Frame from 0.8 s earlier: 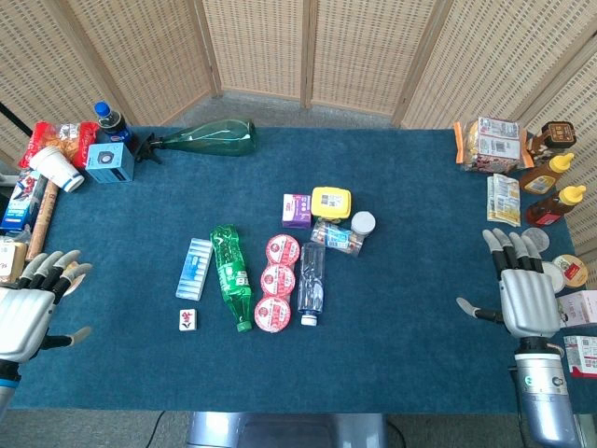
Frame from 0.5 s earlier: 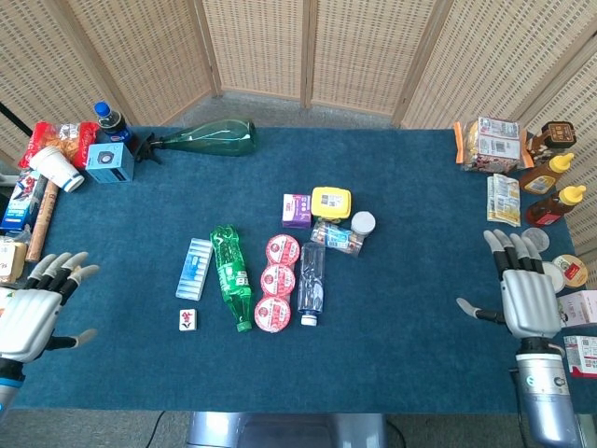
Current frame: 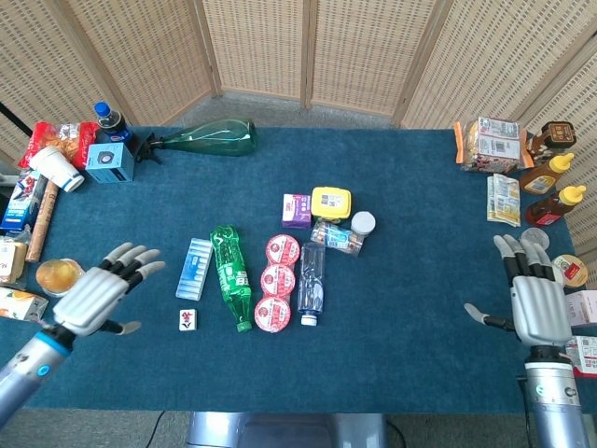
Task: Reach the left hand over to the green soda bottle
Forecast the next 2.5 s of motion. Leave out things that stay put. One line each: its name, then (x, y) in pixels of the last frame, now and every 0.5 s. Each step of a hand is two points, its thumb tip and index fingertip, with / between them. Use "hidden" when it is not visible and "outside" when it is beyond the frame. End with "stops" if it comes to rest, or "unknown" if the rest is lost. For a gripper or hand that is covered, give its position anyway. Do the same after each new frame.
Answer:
green soda bottle: (232, 275) (232, 275) (232, 275) (227, 278) (221, 276) (214, 255)
left robot hand: (140, 324)/(164, 264) (183, 305)/(215, 260) (206, 302)/(239, 263) (211, 301)/(240, 270) (214, 296)/(239, 271) (207, 276)/(228, 248)
right robot hand: (465, 305)/(496, 237) (482, 303)/(520, 235) (487, 301)/(524, 233) (492, 301)/(533, 233) (494, 301)/(538, 234) (491, 301)/(533, 234)

